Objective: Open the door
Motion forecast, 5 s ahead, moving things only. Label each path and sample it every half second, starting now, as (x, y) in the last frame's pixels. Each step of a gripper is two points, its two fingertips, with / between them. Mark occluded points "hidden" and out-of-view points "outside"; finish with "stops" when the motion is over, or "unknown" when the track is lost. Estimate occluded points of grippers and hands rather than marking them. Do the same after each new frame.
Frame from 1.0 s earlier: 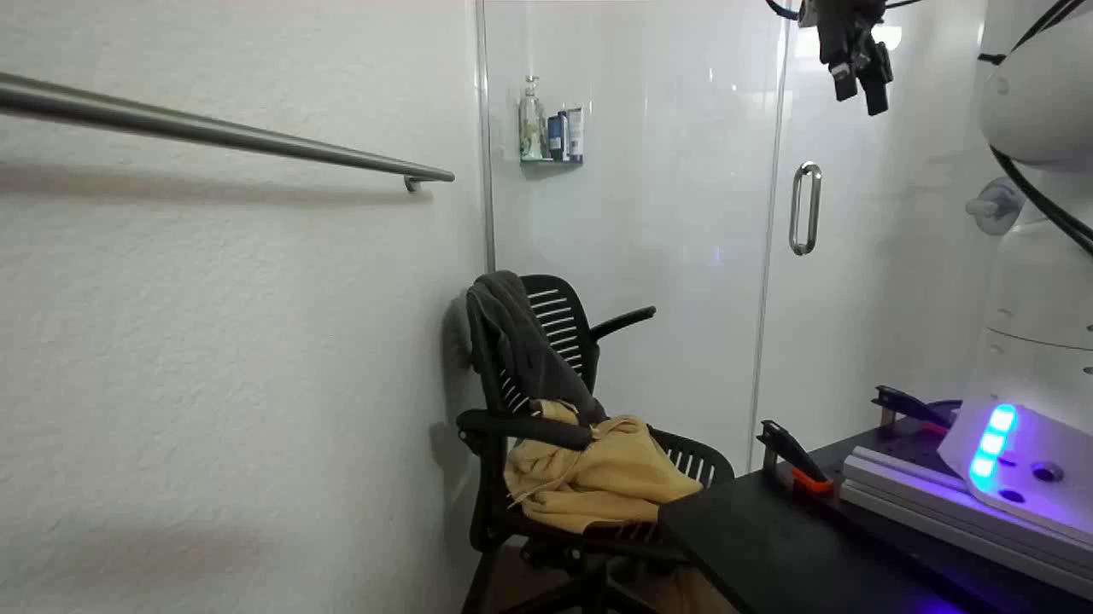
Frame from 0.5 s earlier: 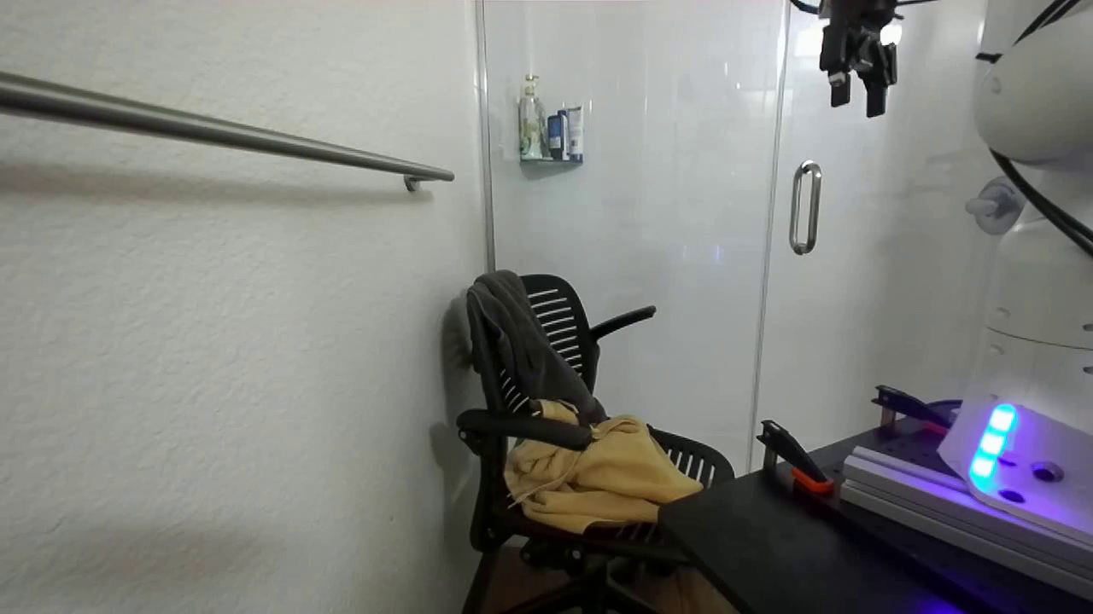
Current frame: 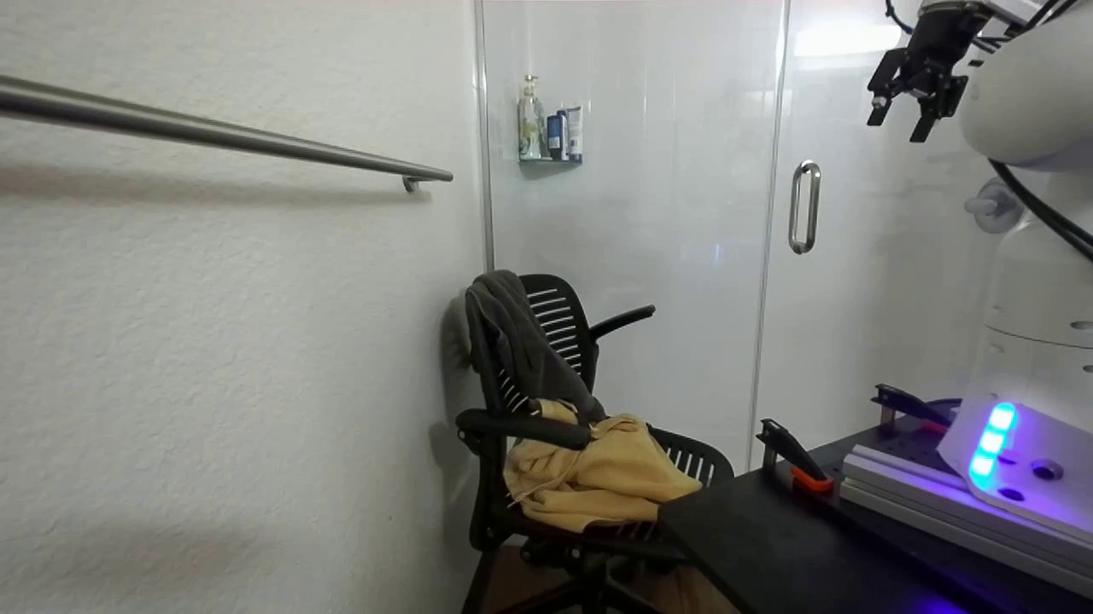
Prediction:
gripper: (915, 142)/(877, 128) (937, 143)/(893, 140) (943, 168)/(896, 174) (916, 168)/(871, 173) (908, 166)/(862, 172) (890, 170)/(846, 174) (877, 166)/(834, 167) (866, 168)/(825, 169) (869, 178)/(827, 179) (860, 182)/(819, 183) (838, 187)/(799, 188)

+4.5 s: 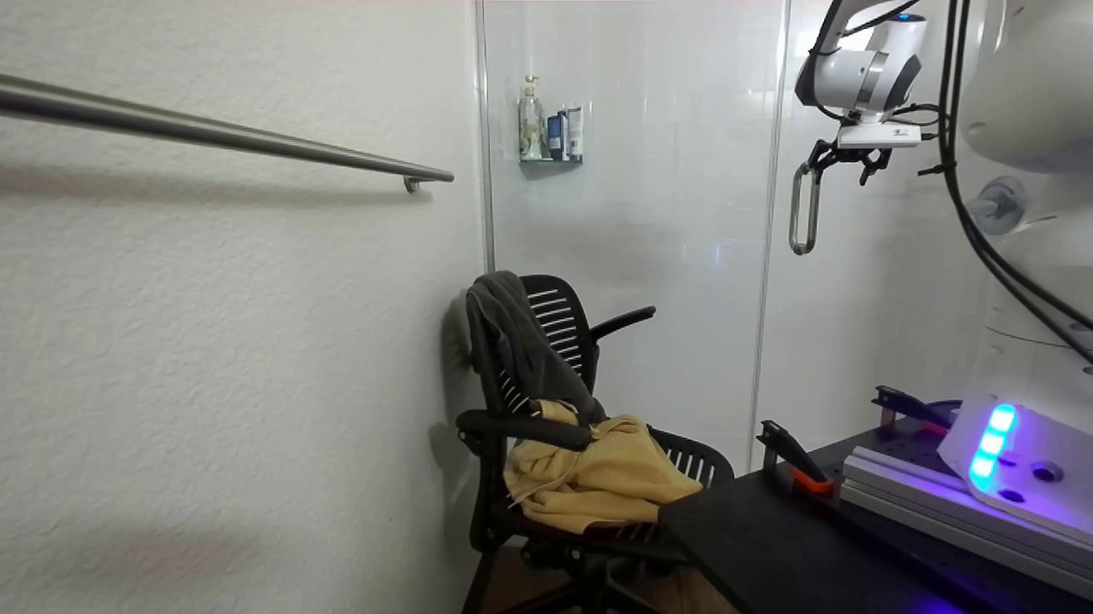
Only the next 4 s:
glass shower door with metal handle: (885, 242) (885, 242) (885, 242) (885, 242) (886, 242) (889, 242) (898, 246) (906, 248) (920, 251)
gripper: (860, 182)/(819, 183) (840, 187)/(801, 187) (835, 190)/(797, 194) (835, 192)/(809, 196) (819, 194)/(810, 195) (827, 195)/(817, 196) (848, 195)/(837, 196) (860, 194)/(849, 195) (888, 192)/(877, 194)

